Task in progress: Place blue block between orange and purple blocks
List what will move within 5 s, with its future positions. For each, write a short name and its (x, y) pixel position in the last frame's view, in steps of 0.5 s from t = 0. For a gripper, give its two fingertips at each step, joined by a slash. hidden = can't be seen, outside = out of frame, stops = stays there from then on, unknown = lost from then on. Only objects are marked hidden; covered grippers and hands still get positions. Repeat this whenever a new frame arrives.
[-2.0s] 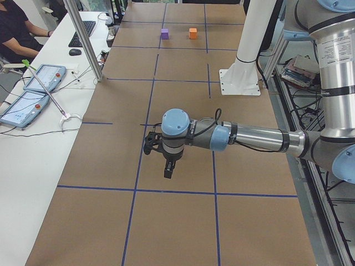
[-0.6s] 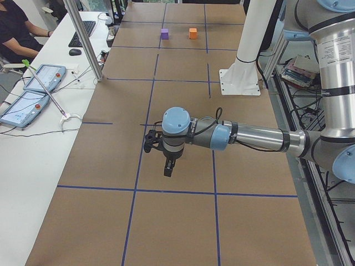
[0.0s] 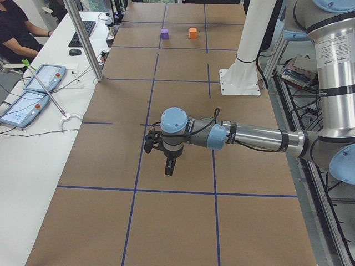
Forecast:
light blue block: hidden hidden (172, 146) (172, 146) (171, 140) (167, 113) (169, 97) (174, 85) (176, 78) stops
robot's left gripper: (170, 170)/(174, 152) (169, 157)/(172, 142) (169, 150)/(172, 136) (172, 149)/(174, 136) (173, 149)/(175, 138) (167, 122)/(169, 115) (173, 86)/(175, 81) (177, 79)/(178, 75) (177, 80)/(179, 74) (175, 72)/(177, 63) (175, 70)/(176, 58)
robot's right gripper: (183, 3)/outside (184, 4)/outside (184, 4)/outside (184, 4)/outside (184, 4)/outside (184, 4)/outside (184, 5)/(183, 1) (184, 5)/(183, 1) (183, 6)/(182, 2) (177, 14)/(177, 10) (169, 31)/(170, 28)

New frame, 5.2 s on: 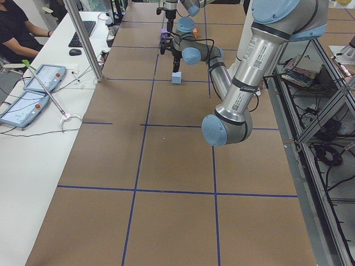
light blue block: (176, 78) (176, 78) (176, 78) (176, 78) hidden hidden hidden (181, 34) stops
robot's left gripper: (174, 76)/(175, 63) (175, 90)/(178, 77) (175, 91)/(178, 78) (175, 91)/(178, 78) (175, 91)/(178, 78) (175, 91)/(178, 78) (175, 91)/(178, 78) (175, 91)/(178, 77) (175, 91)/(178, 78) (174, 94)/(177, 81) (167, 109)/(172, 97)
robot's right gripper: (168, 44)/(170, 41) (167, 65)/(171, 61) (172, 75)/(175, 68) (175, 79)/(176, 72) (175, 78)/(175, 74) (176, 57)/(176, 54) (179, 38)/(179, 34) (181, 34)/(180, 30) (181, 34)/(180, 31) (177, 31)/(176, 25) (169, 15)/(168, 9)

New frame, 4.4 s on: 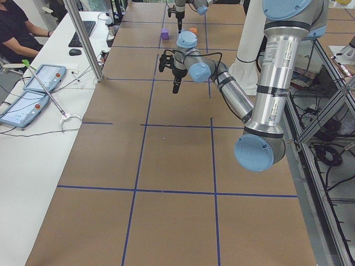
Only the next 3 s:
robot's left gripper: (174, 93)/(177, 80) (170, 104)/(174, 91) (158, 131)/(165, 119) (146, 167)/(156, 151) (150, 175)/(158, 157) (147, 172)/(156, 154) (145, 169)/(155, 152)
robot's right gripper: (179, 32)/(178, 27) (170, 19)/(169, 14) (170, 4)/outside outside stops

